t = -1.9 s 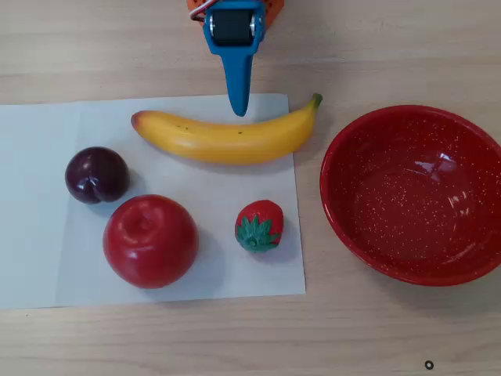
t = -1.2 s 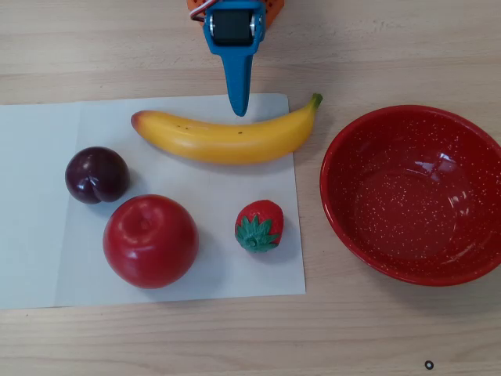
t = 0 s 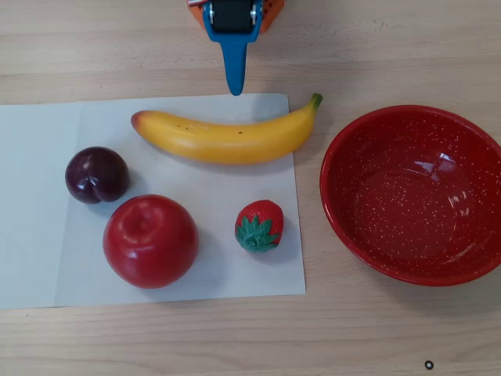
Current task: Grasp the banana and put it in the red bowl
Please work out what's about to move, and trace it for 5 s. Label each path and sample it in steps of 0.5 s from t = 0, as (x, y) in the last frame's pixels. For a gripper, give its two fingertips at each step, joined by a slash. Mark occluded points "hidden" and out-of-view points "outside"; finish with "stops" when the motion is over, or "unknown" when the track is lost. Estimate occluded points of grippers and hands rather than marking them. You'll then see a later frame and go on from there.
yellow banana: (228, 139) (228, 139) (228, 139) (228, 139) (228, 139) (228, 139) (227, 137) (225, 128) (219, 109) (214, 89) (292, 91)
blue robot gripper: (236, 94)/(236, 89) (222, 74)/(222, 70) (214, 86)/(215, 79) (225, 134)/(225, 102) (235, 171)/(233, 116) (236, 186)/(234, 122) (237, 185)/(234, 126) (234, 167)/(233, 120) (231, 151)/(230, 102) (227, 134)/(226, 84) (327, 127)/(306, 81)

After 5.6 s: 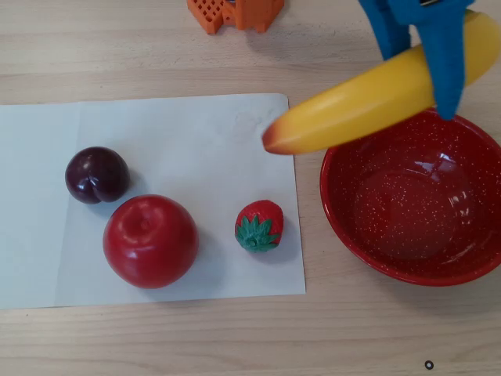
yellow banana: (387, 94) (387, 157) (397, 178) (403, 199) (407, 199) (409, 198) (410, 197) (412, 194) (406, 201) stops
blue robot gripper: (447, 118)/(402, 77) (436, 180)/(398, 143) (452, 180)/(408, 149) (428, 157)/(398, 141) (359, 129)/(355, 125) (308, 120)/(306, 114) (258, 110)/(257, 103) (254, 125)/(254, 117) (256, 121)/(255, 114) (252, 116)/(251, 110) (251, 114)/(250, 109)

